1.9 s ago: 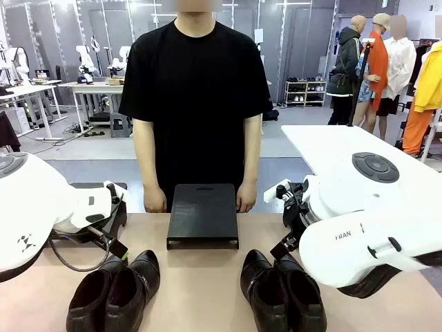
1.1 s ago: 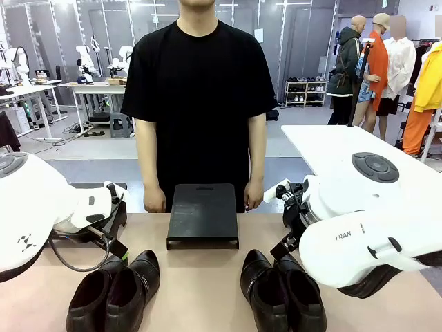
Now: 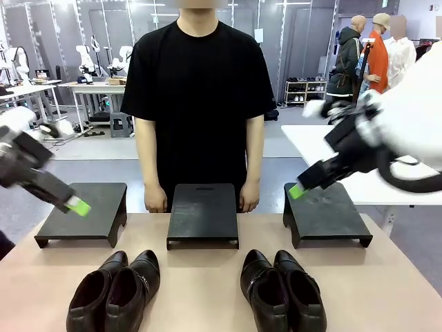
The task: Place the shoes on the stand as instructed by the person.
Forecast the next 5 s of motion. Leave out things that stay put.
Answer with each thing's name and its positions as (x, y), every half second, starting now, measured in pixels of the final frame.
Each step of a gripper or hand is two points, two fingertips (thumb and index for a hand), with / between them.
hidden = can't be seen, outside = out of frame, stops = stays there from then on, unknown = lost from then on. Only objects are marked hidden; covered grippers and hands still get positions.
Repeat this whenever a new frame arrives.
hand on the left: (166, 208)/(162, 214) (167, 208)/(163, 214) (168, 207)/(164, 213) (171, 205)/(168, 212) (163, 176)/(157, 181) (141, 104)/(138, 97) (137, 136)/(118, 139) (131, 164)/(107, 175) (125, 164)/(102, 176) (129, 162)/(106, 174) (133, 158)/(108, 169)
hand on the right: (240, 207)/(244, 212) (240, 207)/(242, 212) (240, 207)/(243, 212) (243, 206)/(245, 212) (250, 208)/(253, 213) (251, 209)/(254, 213) (243, 206)/(246, 211) (237, 201)/(241, 207) (235, 200)/(239, 207) (235, 203)/(239, 209) (249, 201)/(252, 206)
passer-by's hand: outside outside (3, 190)/(8, 194) (39, 176)/(45, 181) (18, 180)/(23, 184) outside outside outside (1, 201)/(2, 207) outside outside
robot's left gripper: (89, 216)/(75, 211) outside outside outside outside outside outside outside outside (3, 210)/(1, 226) (82, 253)/(58, 256)
robot's right gripper: (319, 187)/(293, 194) (419, 189)/(409, 176) outside outside stops

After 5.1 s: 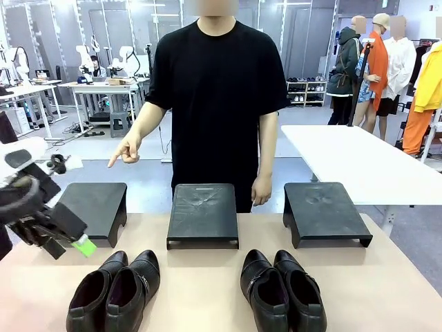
pair of black dress shoes: (114, 293) (114, 293) (114, 293) (114, 293) (114, 293) (115, 293) (106, 280) (61, 250) (33, 237) (31, 239) (35, 236)
hand on the left: (133, 157)/(108, 167) (134, 154)/(110, 163) (132, 152)/(110, 165) (128, 154)/(106, 167) (127, 154)/(104, 167) (122, 152)/(99, 164) (128, 155)/(103, 167) (130, 154)/(105, 166) (131, 154)/(107, 166) stops
hand on the right: (252, 200)/(255, 205) (258, 199)/(260, 204) (247, 202)/(249, 207) (235, 204)/(238, 210) (237, 203)/(240, 209) stops
robot's left gripper: (91, 255)/(64, 256) (111, 278)/(78, 276) (124, 291)/(90, 289) (123, 300)/(90, 299) (122, 308)/(101, 306) (114, 310)/(110, 309) (112, 295)/(109, 295) (48, 262)/(45, 262) outside outside (6, 253)/(3, 253)

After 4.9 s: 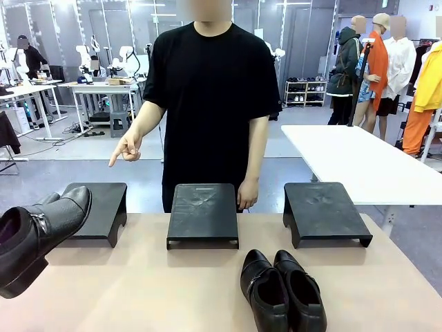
pair of black dress shoes: (32, 240) (47, 222) (63, 203) (75, 192) (76, 199) (79, 195) (83, 194) (85, 196) stops
hand on the left: (133, 154)/(110, 166) (134, 153)/(111, 166) (135, 153)/(112, 165) (137, 147)/(113, 159) (139, 145)/(114, 156) (141, 144)/(117, 157) (142, 144)/(118, 157) (140, 145)/(116, 157) (137, 146)/(113, 158) (142, 147)/(118, 160) (159, 182)/(153, 185)
hand on the right: (238, 203)/(240, 210) (240, 204)/(242, 210) (242, 204)/(244, 210) (243, 204)/(244, 210) (244, 204)/(245, 210) (246, 204)/(247, 209) (247, 204)/(249, 209) (247, 204)/(249, 210) (247, 205)/(249, 211) (249, 205)/(251, 210) (262, 203)/(264, 209)
robot's left gripper: outside (51, 223)/(48, 223) (56, 207)/(53, 207) (69, 197)/(66, 197) (70, 203)/(68, 203) (72, 201)/(70, 201) (81, 199)/(78, 199) (81, 201)/(79, 201) (88, 202)/(76, 202) (93, 197)/(69, 197) (90, 193)/(64, 192)

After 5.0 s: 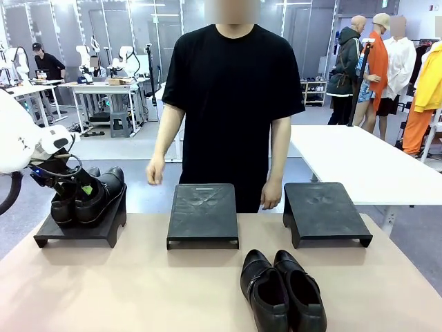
hand on the left: (159, 182)/(153, 185) (169, 197)/(166, 201) (166, 203)/(162, 207) (163, 209)/(158, 212) (170, 210)/(165, 217) (161, 211)/(156, 218) (161, 211)/(156, 218) (161, 211)/(156, 218) (159, 211)/(154, 218) stops
hand on the right: (262, 203)/(264, 209) (258, 202)/(261, 207) (250, 200)/(252, 206) (242, 199)/(244, 205) (275, 75)/(288, 63) (249, 46)/(259, 36) (248, 44)/(258, 34) (248, 44)/(258, 35) (256, 119)/(274, 124) (261, 154)/(283, 167) (263, 153)/(285, 166)
robot's left gripper: (90, 193)/(64, 192) (90, 194)/(64, 193) (90, 194)/(64, 193) (90, 194)/(64, 193) (69, 173)/(44, 179) outside outside outside stops

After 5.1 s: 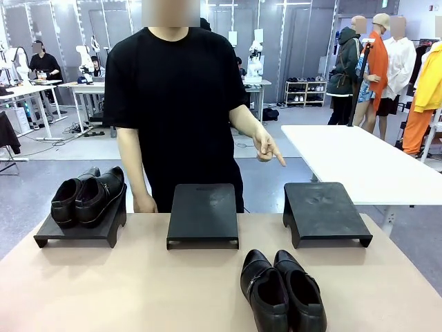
pair of black dress shoes: (284, 293) (284, 293) (284, 293) (284, 293) (284, 293) (284, 293) (284, 293) (283, 293) (288, 283) (316, 242) (339, 224)
hand on the left: (157, 210)/(152, 218) (163, 210)/(158, 217) (175, 207)/(171, 214) (176, 206)/(171, 212) stops
hand on the right: (263, 153)/(285, 166) (269, 154)/(291, 169) (271, 152)/(292, 167) (273, 150)/(294, 163) (274, 149)/(296, 161) (275, 149)/(296, 161) (276, 149)/(296, 161) (276, 149)/(296, 161) (275, 148)/(296, 161) stops
robot's right gripper: outside (407, 215)/(375, 193) (347, 229)/(308, 214) (310, 268)/(269, 263) (305, 289)/(265, 287) (306, 297)/(268, 297) (292, 310)/(284, 311) (290, 314)/(282, 315) (289, 307)/(285, 308) (326, 252)/(322, 252) (361, 225)/(357, 226)

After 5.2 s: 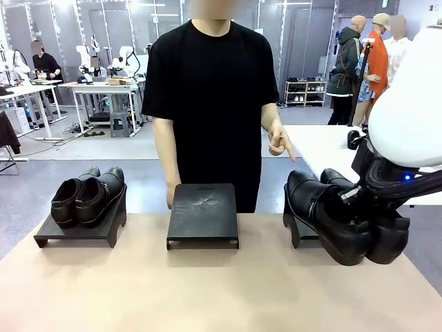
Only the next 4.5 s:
pair of black dress shoes: (348, 216) (347, 219) (339, 203) (331, 186) (326, 190) (322, 194) (323, 198) stops
hand on the left: (178, 203)/(172, 210) (178, 203)/(172, 210) (178, 204)/(173, 210) (178, 204)/(173, 210) (178, 204)/(173, 210) (178, 204)/(173, 210) (178, 204)/(173, 210) (179, 203)/(174, 210) (182, 201)/(177, 208) (186, 199)/(182, 206)
hand on the right: (274, 145)/(295, 161) (274, 144)/(295, 160) (273, 142)/(295, 158) (273, 140)/(294, 156) (272, 140)/(294, 155) (272, 139)/(294, 155) (273, 140)/(294, 156) (274, 141)/(294, 158) (271, 155)/(285, 167) (267, 174)/(270, 179)
robot's right gripper: (360, 228)/(355, 229) (359, 231)/(355, 231) (357, 207)/(354, 208) (341, 196)/(337, 197) (332, 200)/(329, 200) (330, 205)/(327, 205) (330, 208)/(327, 208) (342, 203)/(317, 204) (344, 201)/(316, 202) (344, 199)/(316, 200)

